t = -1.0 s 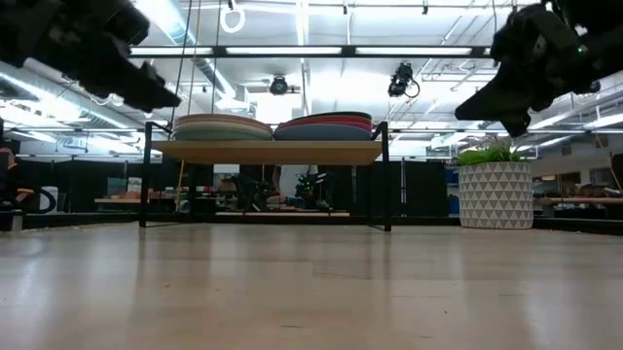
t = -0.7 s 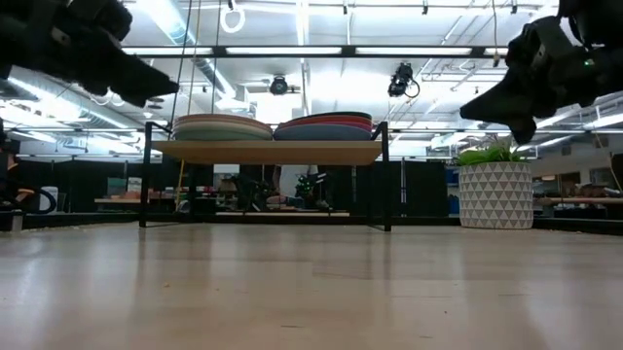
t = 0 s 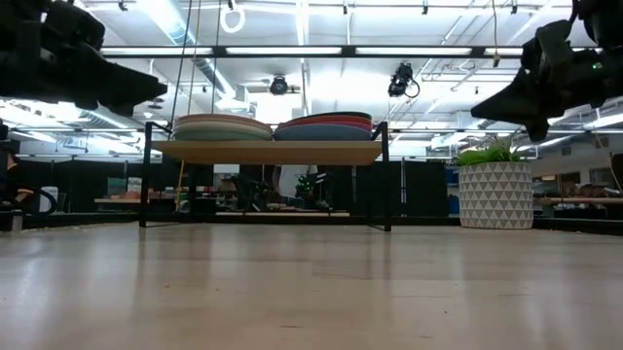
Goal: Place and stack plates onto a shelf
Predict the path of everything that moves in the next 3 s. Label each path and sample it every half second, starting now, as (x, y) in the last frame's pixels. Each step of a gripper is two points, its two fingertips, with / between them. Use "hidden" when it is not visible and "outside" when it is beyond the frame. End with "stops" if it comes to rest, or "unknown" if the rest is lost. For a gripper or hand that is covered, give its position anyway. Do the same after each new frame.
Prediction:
robot's right gripper: (470, 117)/(470, 118) (474, 141)/(474, 142) (467, 123)/(467, 124) stops

